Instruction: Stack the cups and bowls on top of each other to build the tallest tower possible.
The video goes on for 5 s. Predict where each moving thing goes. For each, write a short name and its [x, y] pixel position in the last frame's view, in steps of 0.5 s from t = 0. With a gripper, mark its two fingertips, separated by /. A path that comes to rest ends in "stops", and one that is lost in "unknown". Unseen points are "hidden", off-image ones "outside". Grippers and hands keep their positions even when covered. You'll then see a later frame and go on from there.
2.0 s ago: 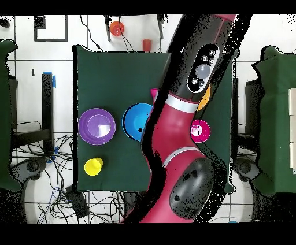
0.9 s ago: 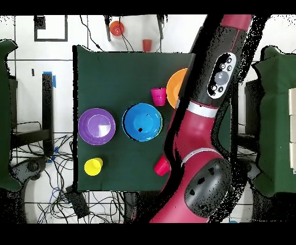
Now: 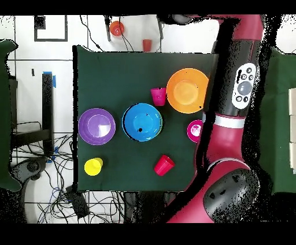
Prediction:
gripper: outside [155, 8]/[167, 8] [150, 16]/[162, 16] [150, 24]/[162, 24] [156, 29]/[167, 29] [164, 28]/[175, 29] [170, 29]/[180, 30] [167, 24]/[177, 26] [166, 27]/[176, 29] [168, 28]/[178, 30] [170, 28]/[180, 29]

